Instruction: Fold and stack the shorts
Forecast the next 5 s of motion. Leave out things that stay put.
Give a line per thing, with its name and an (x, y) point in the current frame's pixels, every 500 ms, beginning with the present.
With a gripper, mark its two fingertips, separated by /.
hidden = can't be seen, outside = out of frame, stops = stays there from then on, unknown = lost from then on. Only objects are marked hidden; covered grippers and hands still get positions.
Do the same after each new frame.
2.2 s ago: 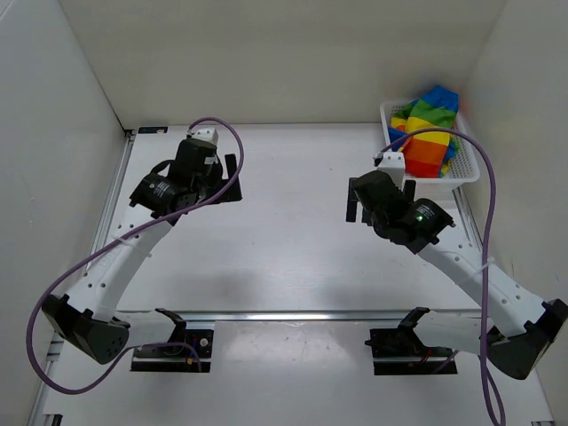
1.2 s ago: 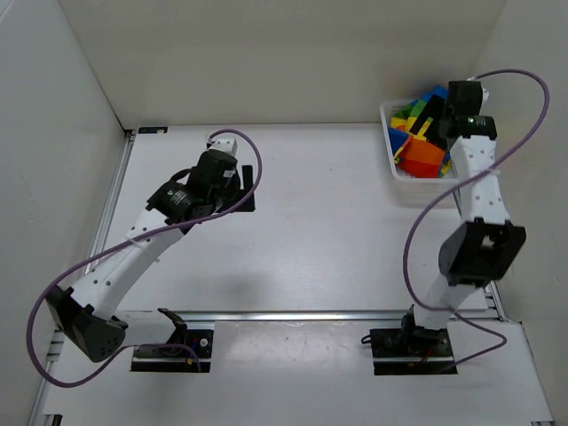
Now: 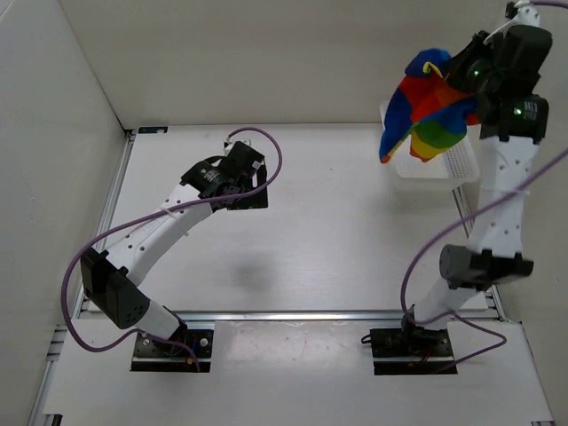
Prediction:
rainbow striped shorts: (430, 106) (348, 166) (316, 201) (316, 201) (315, 201) (312, 197) (291, 163) (274, 152) (275, 204) (275, 211) (276, 211)
robot's left gripper: (228, 204)/(259, 203) (162, 192)/(192, 177) (231, 221)/(261, 218) (278, 254)/(306, 259) (293, 251)/(293, 251) (285, 240)/(285, 240) (230, 130)/(230, 130) (202, 177)/(214, 174) (211, 241)/(216, 239) (195, 283)/(214, 263) (191, 268)/(209, 247)
robot's right gripper: (443, 65)/(443, 65) (314, 158)/(337, 159) (371, 180)/(387, 184) (371, 208)/(396, 221) (354, 178)/(371, 193) (349, 178)/(350, 179) (340, 89)/(340, 89) (339, 155)/(339, 155) (363, 247)/(384, 255) (341, 262)/(357, 274) (335, 259)/(336, 260)

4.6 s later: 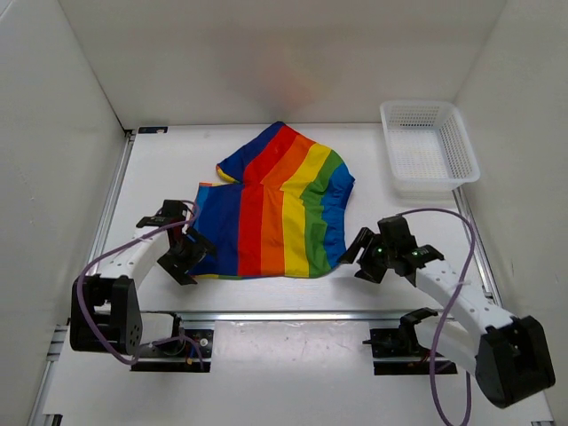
rainbow striped shorts: (275, 211) (277, 211) (287, 212) (288, 212) (289, 211) (291, 209) (294, 199) (292, 181) (284, 186) (202, 231) (185, 239)
robot's left gripper: (196, 281)/(215, 260) (190, 268)/(208, 247) (201, 279)/(221, 259) (215, 294)/(233, 274) (228, 299)/(243, 286) (237, 267)/(237, 267) (236, 263)/(236, 263) (213, 156)/(213, 156) (145, 146)/(145, 146) (111, 129)/(111, 129) (210, 115)/(210, 115)
robot's right gripper: (338, 260)/(354, 273) (337, 257)/(337, 257) (356, 249)/(370, 260) (358, 249)/(379, 266) (364, 248)/(385, 265) (361, 255)/(383, 273) (354, 253)/(356, 255) (376, 154)/(376, 154) (424, 148)/(424, 148) (434, 149)/(434, 149) (359, 197)/(359, 197)

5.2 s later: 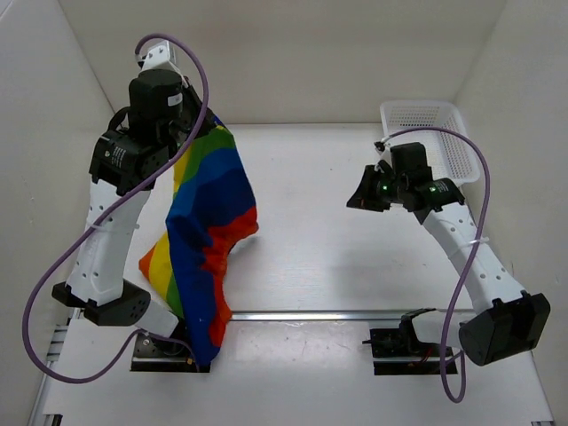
rainbow striped shorts: (201, 238) (234, 226) (239, 234) (233, 238) (227, 239) (220, 240) (218, 240) (246, 220) (282, 140) (285, 180) (272, 231)
robot's left gripper: (211, 111)/(211, 111) (267, 99)/(267, 99) (279, 115)/(279, 115) (251, 131)/(251, 131) (233, 143)/(233, 143) (225, 142)/(225, 142) (224, 143)/(224, 143) (208, 126)/(208, 126) (201, 78)/(201, 78) (188, 142)/(188, 142) (136, 158)/(136, 158)
robot's right gripper: (348, 203)/(349, 203) (335, 205)/(357, 210) (304, 234)/(329, 230) (289, 218)/(312, 205) (261, 203)/(274, 193) (259, 223)/(270, 213) (264, 220)/(264, 220) (314, 173)/(314, 173) (373, 77)/(373, 77) (384, 167)/(384, 167) (433, 166)/(433, 166)

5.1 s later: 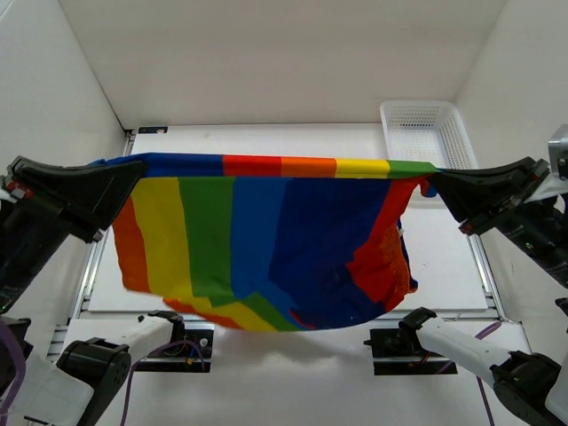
rainbow striped shorts: (269, 238) (262, 224) (260, 211) (262, 220) (266, 251) (284, 255) stops
robot's left gripper: (138, 155)/(138, 155) (203, 110)/(203, 110) (206, 118)/(206, 118) (202, 165)/(202, 165) (208, 254)/(208, 254) (203, 298)/(227, 281) (205, 266)/(223, 257) (207, 253)/(229, 243) (213, 267)/(239, 258) (220, 285)/(247, 279) (240, 295)/(240, 295)
robot's right gripper: (429, 165)/(429, 165) (367, 158)/(367, 158) (337, 142)/(337, 142) (345, 170)/(345, 170) (350, 237)/(350, 237) (370, 234)/(385, 236) (376, 234)/(379, 235) (365, 208)/(365, 208) (367, 202)/(367, 202) (379, 231)/(401, 238) (371, 247)/(390, 260)

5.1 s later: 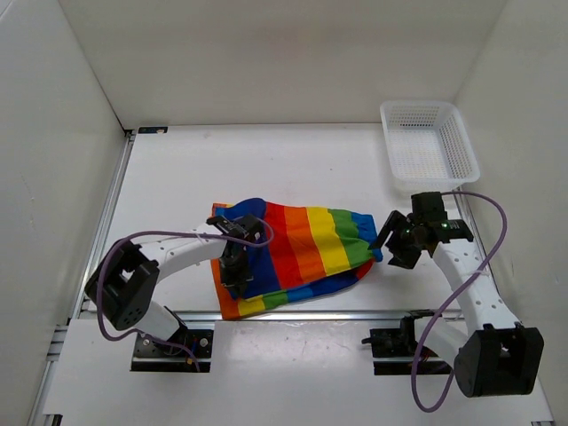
rainbow striped shorts: (286, 255) (289, 253) (293, 249) (289, 257) (289, 257) (289, 256) (289, 227) (282, 222) (282, 222) (280, 224) (280, 227)
robot's left gripper: (240, 294)/(240, 294) (242, 276)/(242, 276) (236, 251)/(236, 251) (219, 312)/(249, 308) (212, 297)/(241, 286) (235, 298)/(248, 292) (234, 243)/(236, 242) (203, 236)/(220, 229) (206, 247)/(214, 243) (206, 238)/(206, 238) (201, 261)/(218, 254)
robot's right gripper: (370, 248)/(388, 261) (372, 254)/(372, 254) (375, 211)/(375, 211) (370, 254)/(392, 267) (370, 232)/(395, 244) (365, 244)/(374, 249) (362, 249)/(364, 250) (354, 246)/(365, 255) (357, 247)/(368, 255) (358, 248)/(370, 256) (357, 246)/(376, 257)

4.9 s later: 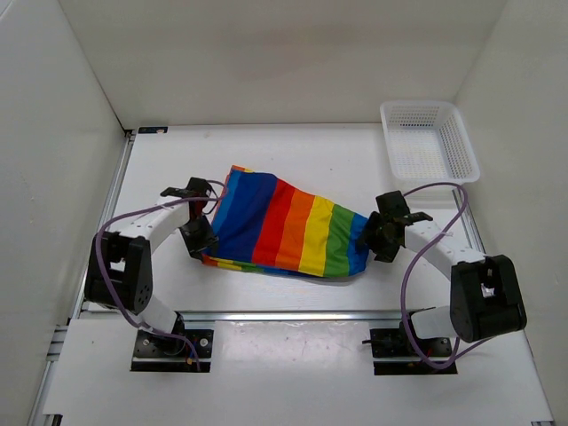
rainbow striped shorts: (280, 227) (280, 227) (276, 227) (285, 227) (278, 223) (274, 223) (264, 222) (253, 224) stops
robot's left gripper: (203, 260)/(214, 255) (197, 222)/(217, 212) (200, 234)/(216, 225) (204, 251)/(219, 243) (202, 237)/(215, 230) (205, 226)/(205, 226) (211, 227)/(211, 227) (212, 227)/(212, 227) (212, 227)/(213, 227) (195, 208)/(200, 204) (235, 203)/(239, 201)
robot's right gripper: (358, 247)/(375, 257) (349, 242)/(365, 249) (351, 250)/(354, 252) (365, 232)/(365, 232) (349, 211)/(349, 211) (352, 214)/(352, 214) (300, 197)/(300, 197) (246, 212)/(246, 212) (217, 214)/(238, 211) (276, 204)/(276, 204) (284, 229)/(284, 229)

